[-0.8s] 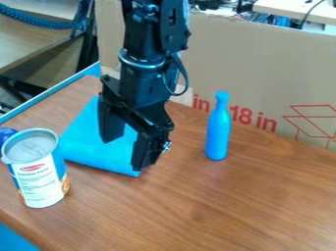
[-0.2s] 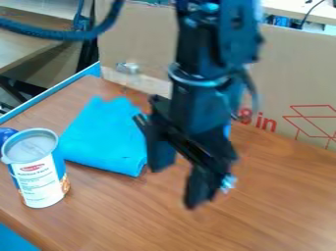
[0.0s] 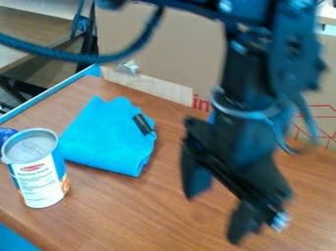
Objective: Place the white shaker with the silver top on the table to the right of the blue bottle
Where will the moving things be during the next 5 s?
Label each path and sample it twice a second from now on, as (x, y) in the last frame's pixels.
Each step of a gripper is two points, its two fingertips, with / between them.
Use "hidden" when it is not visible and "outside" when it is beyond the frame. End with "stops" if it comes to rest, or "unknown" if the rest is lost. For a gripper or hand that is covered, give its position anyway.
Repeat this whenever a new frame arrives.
white shaker with silver top: hidden hidden hidden hidden hidden hidden (288, 177) (278, 171) (272, 173) stops
black robot gripper: (193, 197)/(234, 242) outside outside outside outside outside (266, 167)/(296, 185) (258, 161)/(284, 176) (250, 160)/(287, 181) (197, 159)/(235, 186) (165, 159)/(203, 190)

